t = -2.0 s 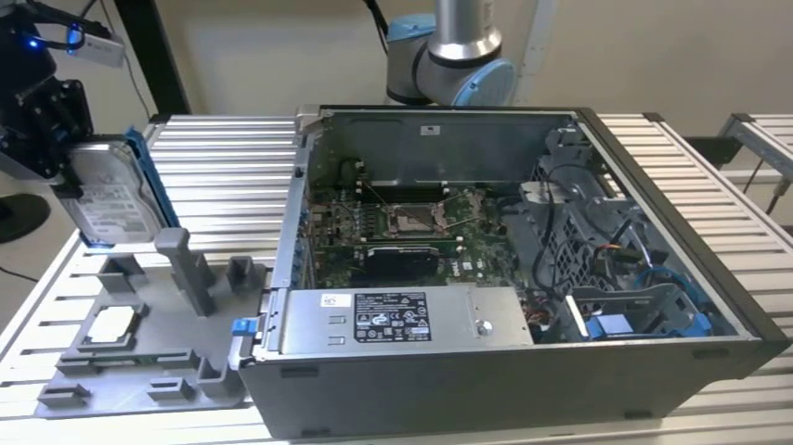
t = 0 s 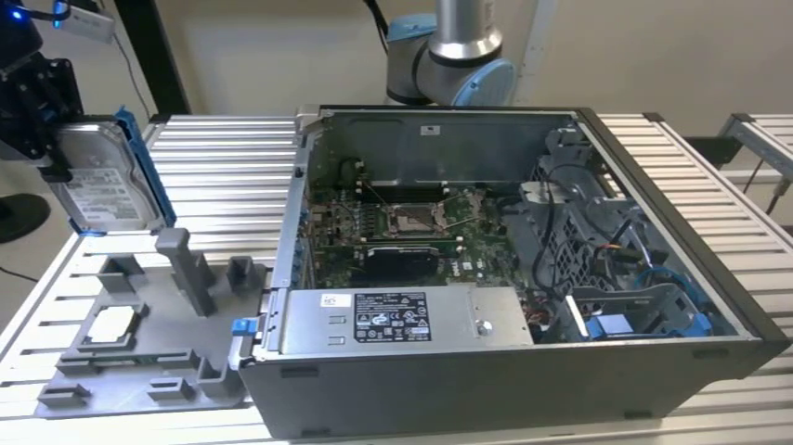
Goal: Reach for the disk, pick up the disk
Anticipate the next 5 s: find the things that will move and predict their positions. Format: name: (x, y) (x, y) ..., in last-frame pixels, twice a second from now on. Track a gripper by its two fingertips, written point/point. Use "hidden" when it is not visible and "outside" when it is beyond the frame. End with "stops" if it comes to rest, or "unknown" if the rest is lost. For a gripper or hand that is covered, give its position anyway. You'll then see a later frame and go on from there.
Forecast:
hard disk in blue caddy: (105, 176) (101, 167) (96, 159) (92, 151) (87, 142) (82, 133) (76, 124) (71, 114) (66, 103) (61, 91) (58, 88)
gripper: (73, 174)/(73, 174) (69, 167)/(69, 167) (65, 161)/(65, 161) (59, 151)/(59, 151) (53, 142)/(53, 142) (47, 132)/(47, 132) (41, 123)/(41, 123) (35, 112)/(35, 112) (28, 102)/(28, 102) (21, 91)/(21, 91) (14, 79)/(14, 79)

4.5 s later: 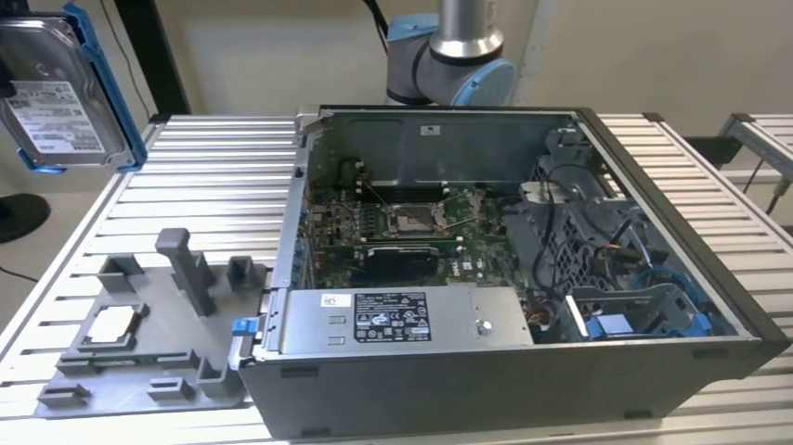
hard disk in blue caddy: (61, 91) (58, 88) (56, 84) (54, 81) (51, 77) (50, 74) (48, 72) (47, 69) (47, 67) (56, 67) (64, 67)
gripper: (21, 91)/(21, 91) (14, 79)/(14, 79) (9, 71)/(9, 71) (9, 70)/(9, 70) (9, 70)/(9, 70) (8, 69)/(8, 69) (3, 61)/(3, 61) (3, 61)/(3, 61) (2, 60)/(2, 60) (3, 60)/(3, 60) (13, 60)/(13, 60)

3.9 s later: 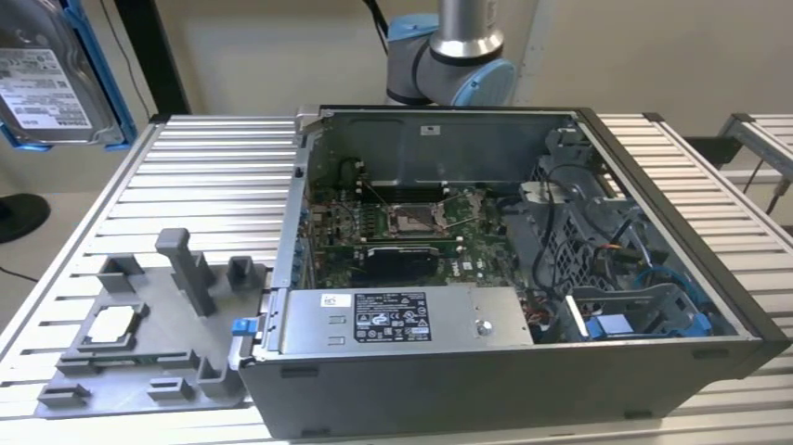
hard disk in blue caddy: (46, 67) (54, 67) (62, 67) (71, 67) (81, 67) (96, 67) (111, 67) (125, 67) (140, 67) (156, 67) (172, 67)
gripper: (3, 60)/(3, 60) (2, 60)/(2, 60) (10, 60)/(10, 60) (26, 59)/(26, 59) (43, 59)/(43, 59) (60, 59)/(60, 59) (77, 59)/(77, 59) (94, 59)/(94, 59) (112, 59)/(112, 59) (129, 59)/(129, 59) (148, 59)/(148, 59)

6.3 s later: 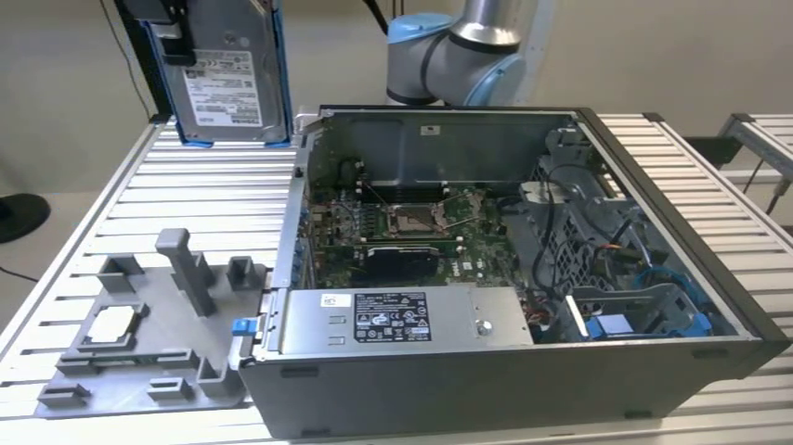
hard disk in blue caddy: (222, 67) (242, 67) (259, 67) (283, 67) (305, 67) (328, 67) (351, 67) (374, 67) (396, 67) (419, 67) (438, 67)
gripper: (202, 59)/(202, 59) (223, 59)/(223, 59) (244, 58)/(244, 58) (266, 58)/(266, 58) (286, 58)/(286, 58) (310, 58)/(310, 58) (334, 58)/(334, 58) (358, 58)/(358, 58) (381, 58)/(381, 58) (404, 58)/(404, 58) (423, 58)/(423, 58)

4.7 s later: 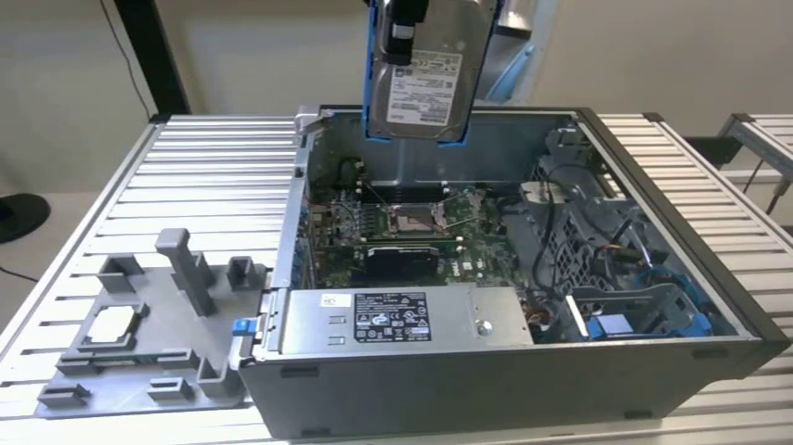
hard disk in blue caddy: (428, 67) (445, 67) (462, 67) (479, 66) (495, 66) (511, 66) (526, 66) (540, 66) (555, 66) (569, 66) (581, 66)
gripper: (412, 58)/(412, 58) (430, 58)/(430, 58) (447, 58)/(447, 58) (464, 58)/(464, 58) (480, 58)/(480, 58) (496, 58)/(496, 58) (511, 58)/(511, 58) (525, 58)/(525, 58) (539, 58)/(539, 58) (553, 58)/(553, 58) (565, 58)/(565, 58)

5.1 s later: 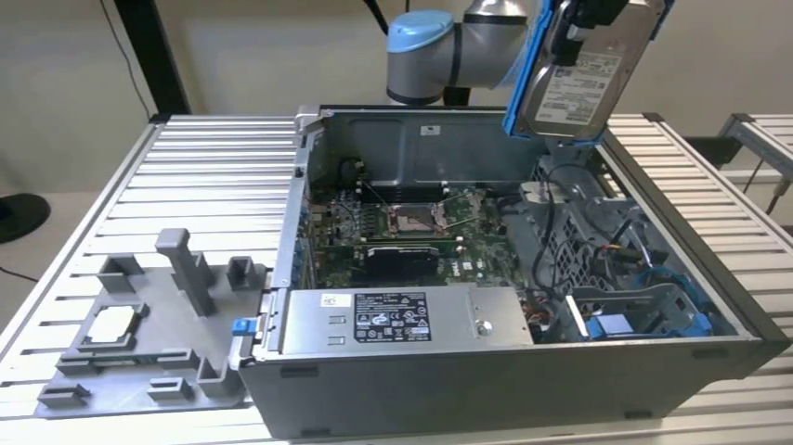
hard disk in blue caddy: (584, 66) (595, 66) (603, 66) (605, 66) stops
gripper: (567, 58)/(567, 58) (578, 58)/(578, 58) (586, 58)/(586, 58) stops

